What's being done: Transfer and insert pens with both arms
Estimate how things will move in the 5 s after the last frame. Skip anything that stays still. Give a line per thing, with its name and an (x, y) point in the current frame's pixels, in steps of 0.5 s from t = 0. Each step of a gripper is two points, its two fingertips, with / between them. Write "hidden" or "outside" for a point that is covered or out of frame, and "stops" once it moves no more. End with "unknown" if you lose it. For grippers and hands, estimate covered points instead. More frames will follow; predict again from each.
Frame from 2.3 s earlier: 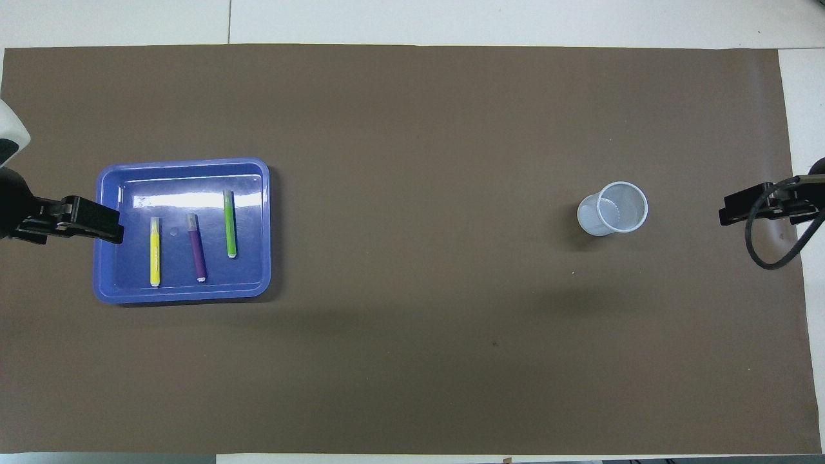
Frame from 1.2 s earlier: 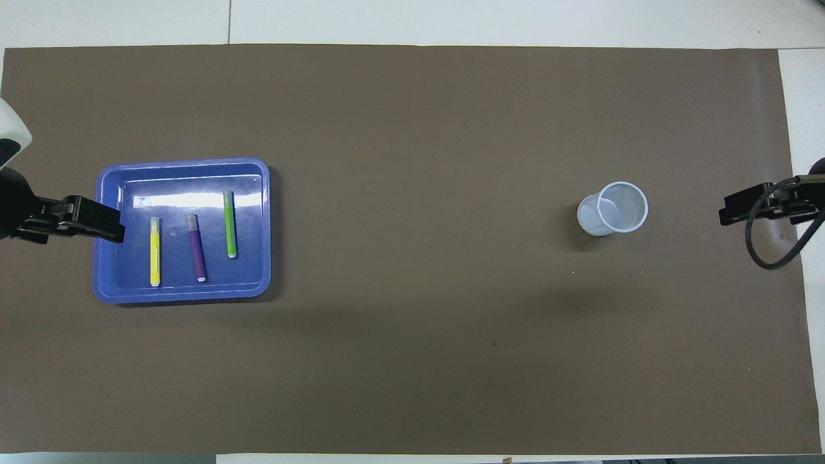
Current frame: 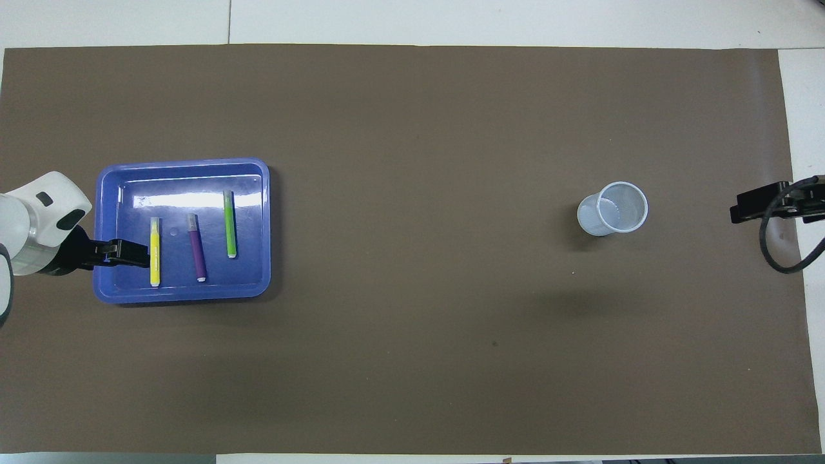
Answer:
yellow pen: (155, 251) (155, 251) (155, 251) (155, 251) (155, 251) (154, 249) (148, 243) (170, 239) (273, 245) (367, 242) (426, 239)
robot's left gripper: (143, 260)/(90, 263) (164, 247)/(121, 245) (173, 246)/(136, 243) (171, 246)/(141, 244) (161, 246)/(153, 246) (161, 245)/(153, 245) (150, 235)/(142, 234) (166, 230)/(157, 232) (280, 237)/(272, 245) (368, 226)/(364, 237) (415, 230)/(415, 241)
robot's right gripper: (800, 215)/(735, 215) (802, 215)/(737, 215) (795, 215)/(730, 215) (766, 214)/(707, 213) (746, 221)/(691, 219) (715, 226)/(667, 222) (664, 243)/(625, 235) (623, 254)/(593, 247) (580, 273)/(559, 257) (532, 273)/(504, 254) (503, 269)/(470, 252)

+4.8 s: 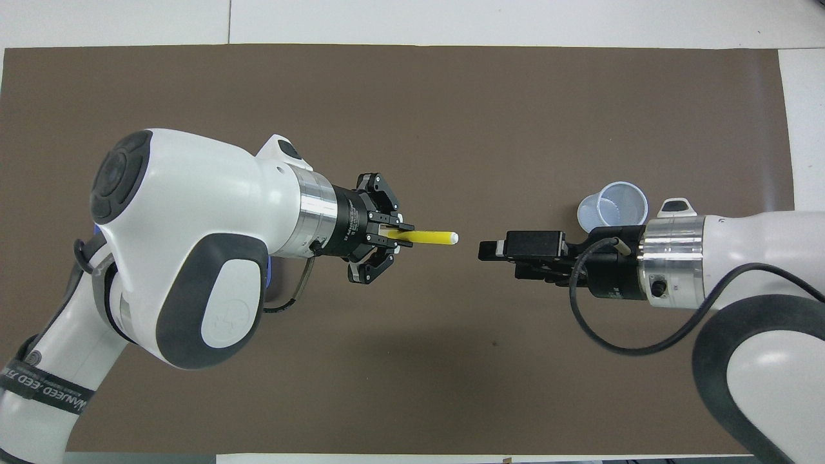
yellow pen: (418, 237) (439, 241) (445, 243) (449, 245) (449, 245) (452, 243) (462, 242) (561, 226) (629, 197) (636, 194) (629, 211)
robot's left gripper: (406, 228)/(405, 239) (430, 234)/(430, 245) (435, 235)/(436, 246) (440, 238)/(441, 249) (441, 237)/(442, 249) (441, 237)/(443, 248) (436, 216)/(443, 269) (382, 184)/(390, 248) (315, 184)/(304, 244) (238, 196)/(208, 244) (196, 217)/(147, 236)
robot's right gripper: (514, 271)/(483, 253) (501, 257)/(469, 235) (492, 255)/(463, 235) (485, 251)/(460, 234) (478, 247)/(461, 236) (474, 240)/(467, 236) (479, 237)/(473, 233) (597, 223)/(589, 224) (659, 175)/(650, 179) (648, 179)/(640, 183) (641, 199)/(633, 203)

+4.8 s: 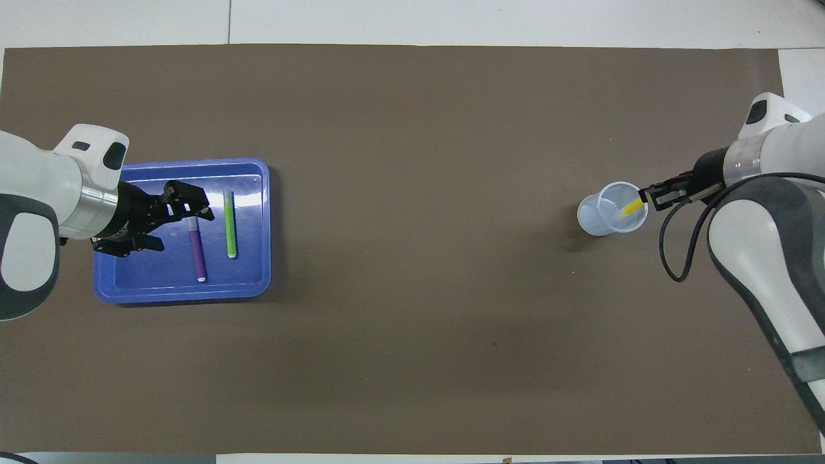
yellow pen: (632, 208) (626, 215) (610, 206) (610, 206) (612, 204) (612, 204) hidden hidden hidden hidden hidden
purple pen: (196, 247) (196, 247) (196, 247) (196, 247) (196, 247) (197, 247) (204, 241) (213, 234) (266, 231) (349, 232) (422, 233)
robot's left gripper: (208, 213)/(163, 242) (192, 220)/(143, 229) (209, 232)/(164, 237) (212, 238)/(174, 241) (213, 240)/(181, 242) (201, 239)/(193, 240) (187, 237)/(179, 238) (184, 225)/(176, 228) (273, 218)/(266, 227) (361, 219)/(359, 230) (411, 226)/(411, 238)
robot's right gripper: (646, 192)/(638, 195) (653, 198)/(632, 208) (673, 183)/(629, 206) (609, 194)/(568, 198) (555, 201)/(520, 187) (532, 197)/(501, 174) (522, 203)/(491, 179) (488, 219)/(452, 191) (492, 218)/(457, 190) (488, 221)/(454, 189) (458, 218)/(421, 189)

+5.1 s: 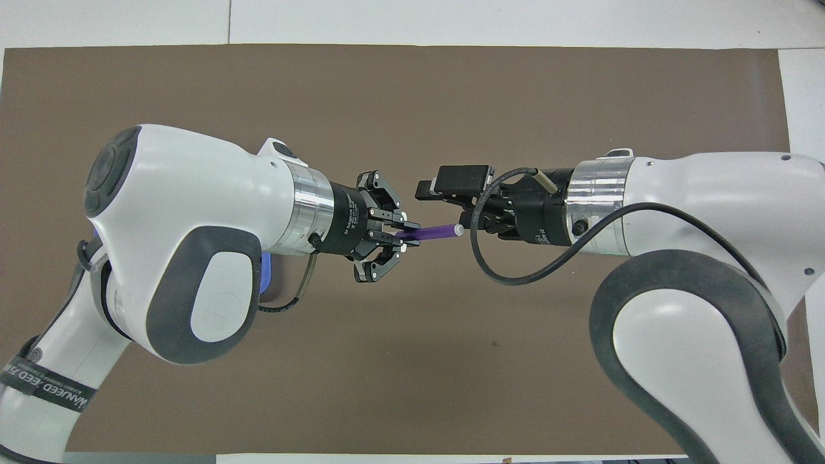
purple pen: (423, 233) (423, 232) (423, 232) (423, 232) (423, 231) (448, 228) (609, 201) (635, 192) (634, 204) (621, 217) (620, 218)
robot's left gripper: (412, 227)/(412, 238) (411, 225)/(411, 236) (412, 225)/(412, 236) (412, 225)/(412, 236) (412, 224)/(412, 236) (404, 198)/(404, 256) (319, 182)/(305, 243) (249, 191)/(217, 237) (221, 221)/(173, 237) (239, 229)/(195, 232) (245, 230)/(206, 228)
robot's right gripper: (459, 219)/(421, 190) (458, 232)/(418, 211) (455, 240)/(422, 225) (454, 233)/(427, 220) (443, 229)/(434, 224) (467, 226)/(458, 223) (623, 195)/(613, 198) (651, 183)/(642, 187) (651, 193)/(642, 198) (660, 198)/(632, 212) (617, 194)/(577, 203)

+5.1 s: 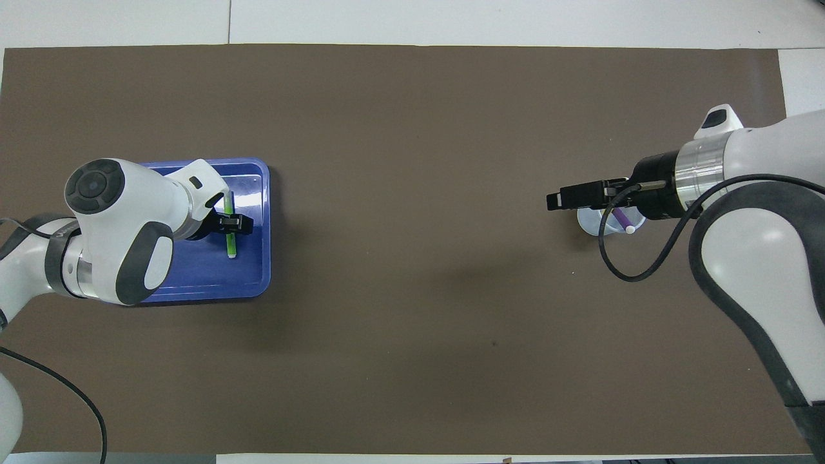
green pen: (229, 224) (229, 224) (222, 224) (210, 223) (217, 216) (294, 209) (344, 202) (375, 209) (384, 215) (383, 215) (403, 216)
robot's left gripper: (245, 227)/(206, 226) (240, 227)/(215, 226) (231, 225)/(223, 225) (215, 223)/(207, 223) (214, 212)/(206, 216) (301, 205)/(295, 214) (356, 195)/(353, 206) (381, 203)/(380, 214) (384, 207)/(384, 219) (384, 207)/(383, 218) (381, 189)/(379, 233)
robot's right gripper: (588, 201)/(547, 203) (546, 204)/(514, 185) (522, 211)/(494, 179) (500, 206)/(470, 173) (484, 214)/(451, 182) (477, 215)/(443, 183) (439, 216)/(400, 187) (426, 214)/(390, 191) (411, 214)/(387, 201) (405, 212)/(397, 207) (411, 216)/(402, 212)

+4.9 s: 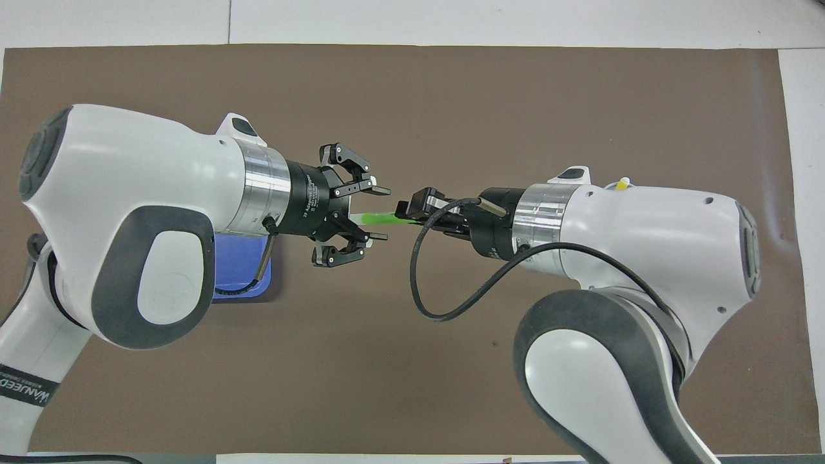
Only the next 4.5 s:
green pen: (384, 218) (535, 206) (621, 194) (627, 198) (619, 206) (609, 209) stops
robot's left gripper: (383, 193)/(381, 231) (330, 170)/(314, 233) (251, 199)/(208, 243) (189, 210)/(126, 237) (156, 220)/(80, 234) (82, 256)/outside (99, 254)/(19, 253) (130, 217)/(58, 216) stops
robot's right gripper: (407, 214)/(399, 210) (547, 203)/(537, 204) (650, 177)/(640, 180) (642, 183)/(633, 186) (644, 195)/(632, 200) (685, 184)/(639, 204) (783, 198)/(719, 214) outside/(759, 215) outside/(779, 211) outside/(775, 211)

